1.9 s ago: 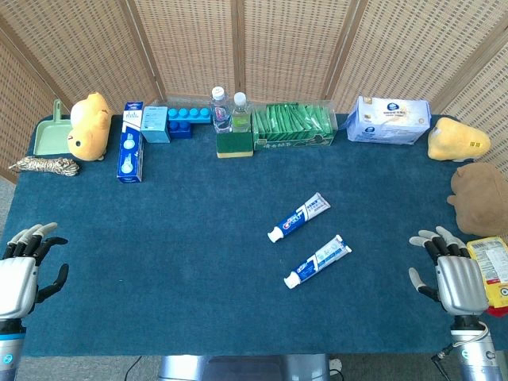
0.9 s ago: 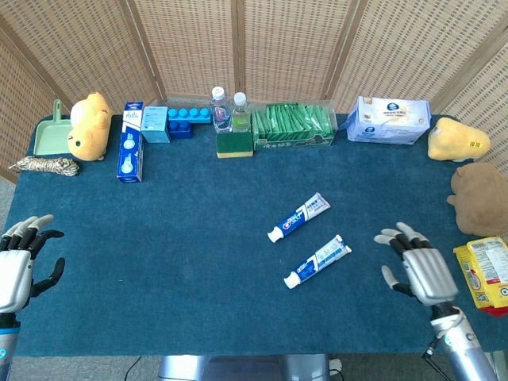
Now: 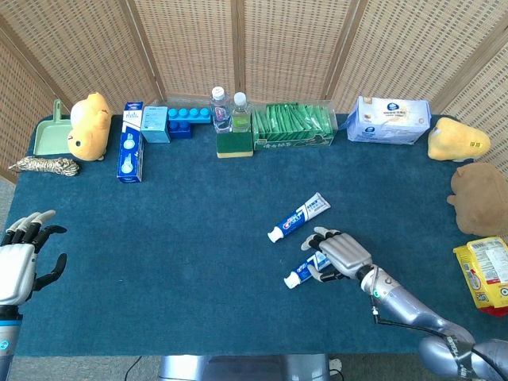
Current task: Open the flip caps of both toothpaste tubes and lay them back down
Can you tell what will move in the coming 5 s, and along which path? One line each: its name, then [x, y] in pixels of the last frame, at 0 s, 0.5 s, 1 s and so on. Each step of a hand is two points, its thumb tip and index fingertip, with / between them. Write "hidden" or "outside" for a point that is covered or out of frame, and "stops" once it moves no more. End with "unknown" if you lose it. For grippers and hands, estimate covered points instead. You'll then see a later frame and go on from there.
blue and white toothpaste tube: [318, 261] [318, 261] [334, 267] [340, 270] [340, 270] [340, 270] [340, 270] [335, 269] [335, 271] [336, 272] [328, 273]
left robot hand: [63, 255]/[66, 231] [67, 256]/[69, 231] [74, 255]/[77, 229] [74, 254]/[77, 229] [71, 256]/[73, 230] [68, 257]/[71, 231] [68, 258]/[70, 231] [68, 259]/[69, 230] [75, 258]/[77, 230] [86, 257]/[90, 230] [117, 258]/[126, 231]
right robot hand: [310, 267]/[302, 248] [317, 269]/[312, 252] [337, 275]/[335, 259] [347, 278]/[339, 255] [348, 278]/[336, 252] [348, 279]/[337, 254] [347, 279]/[339, 257] [340, 277]/[335, 258] [337, 277]/[335, 260] [337, 277]/[336, 261] [330, 279]/[329, 262]

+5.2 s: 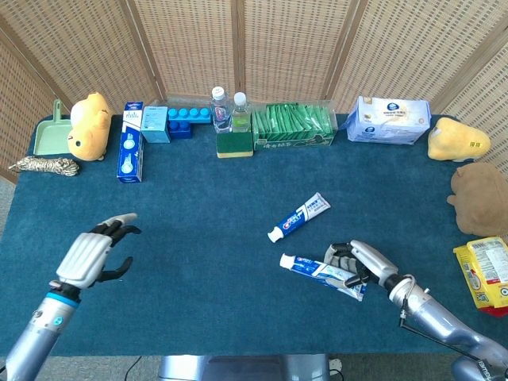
blue and white toothpaste tube: [324, 274] [312, 274] [301, 275] [296, 278] [291, 281] [287, 279] [290, 274] [292, 270] [294, 263] [300, 258] [305, 252]
left robot hand: [130, 259]/[141, 232] [179, 264]/[193, 237] [216, 271]/[233, 245] [232, 271]/[249, 246] [239, 272]/[256, 250] [244, 277]/[260, 257] [244, 273]/[256, 257] [242, 274]/[253, 259] [240, 274]/[252, 261] [240, 276]/[252, 263] [237, 276]/[248, 263]
right robot hand: [327, 280]/[326, 263] [316, 278]/[315, 261] [306, 279]/[305, 263] [301, 282]/[300, 266] [296, 284]/[295, 268] [292, 282]/[291, 266] [295, 277]/[294, 262] [297, 272]/[295, 258] [301, 265]/[298, 252] [305, 258]/[303, 246] [308, 253]/[308, 241]

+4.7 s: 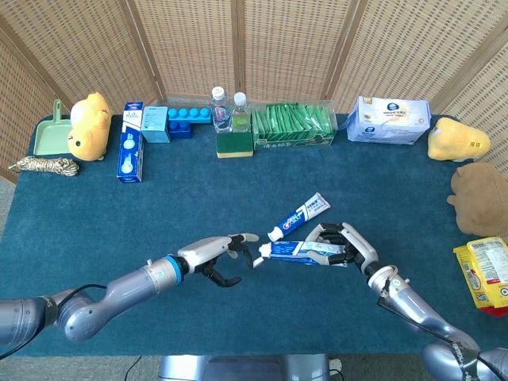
blue and white toothpaste tube: [304, 252] [306, 252] [311, 263] [316, 267] [319, 275] [320, 285] stops
left robot hand: [240, 279]/[252, 267] [233, 273]/[245, 260] [180, 252]/[191, 233] [123, 257]/[132, 236] [79, 264]/[86, 240] [62, 269]/[67, 245] [59, 270]/[63, 246] [64, 269]/[67, 244] [66, 270]/[70, 243] [65, 271]/[69, 244] [63, 273]/[66, 245]
right robot hand: [307, 253]/[306, 241] [309, 252]/[309, 240] [314, 265]/[312, 250] [321, 270]/[316, 243] [331, 273]/[323, 234] [337, 268]/[328, 226] [332, 254]/[321, 220] [318, 241]/[303, 207] [307, 231]/[291, 201] [304, 229]/[289, 203] [303, 229]/[288, 207]

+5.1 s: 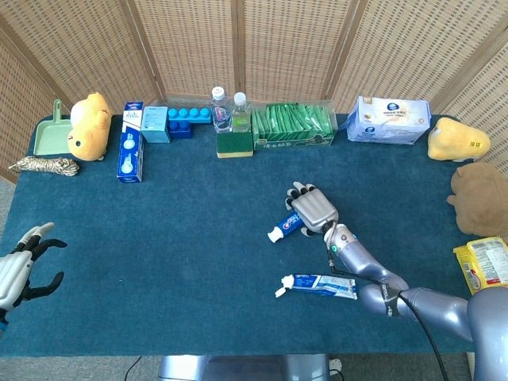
Crest toothpaste tube with red logo: [299, 217] [299, 220] [315, 222] [326, 230] [332, 241] [332, 243] [320, 244] [312, 246] [305, 250] [298, 253] [295, 252]
left robot hand: [62, 273]/[66, 245] [59, 274]/[62, 246] [82, 267]/[88, 239] [126, 256]/[136, 228] [182, 245]/[197, 216] [208, 247]/[223, 219] [225, 255]/[241, 228] [236, 261]/[252, 236] [242, 267]/[260, 241] [247, 271]/[266, 244] [250, 274]/[269, 249]
right robot hand: [302, 229]/[287, 207] [296, 230]/[285, 210] [309, 231]/[304, 214] [320, 238]/[318, 222] [326, 249]/[323, 232] [326, 251]/[323, 235] [314, 253]/[313, 237] [306, 256]/[305, 239] [299, 260]/[297, 243] [293, 263]/[291, 246] [290, 262]/[287, 244]

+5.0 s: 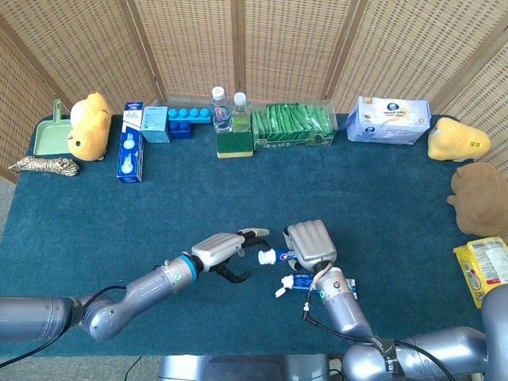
Crest toothpaste tube with red logo: [295, 252] [297, 252] [299, 248] [306, 247] [318, 240] [348, 228] [354, 224] [320, 229] [306, 231] stops
left robot hand: [250, 274]/[269, 249] [248, 275]/[267, 252] [245, 278]/[262, 258] [242, 276]/[259, 258] [230, 263]/[248, 239] [204, 251]/[221, 224] [168, 250]/[184, 220] [147, 249]/[161, 216] [119, 253]/[131, 218] [86, 265]/[92, 229] [62, 283]/[64, 248]
right robot hand: [290, 262]/[287, 244] [291, 261]/[289, 244] [295, 257]/[292, 240] [298, 255]/[294, 238] [310, 248]/[306, 230] [341, 236]/[337, 217] [348, 230]/[347, 199] [346, 225]/[347, 181] [346, 221]/[345, 182] [361, 227]/[357, 198] [392, 251]/[390, 224]

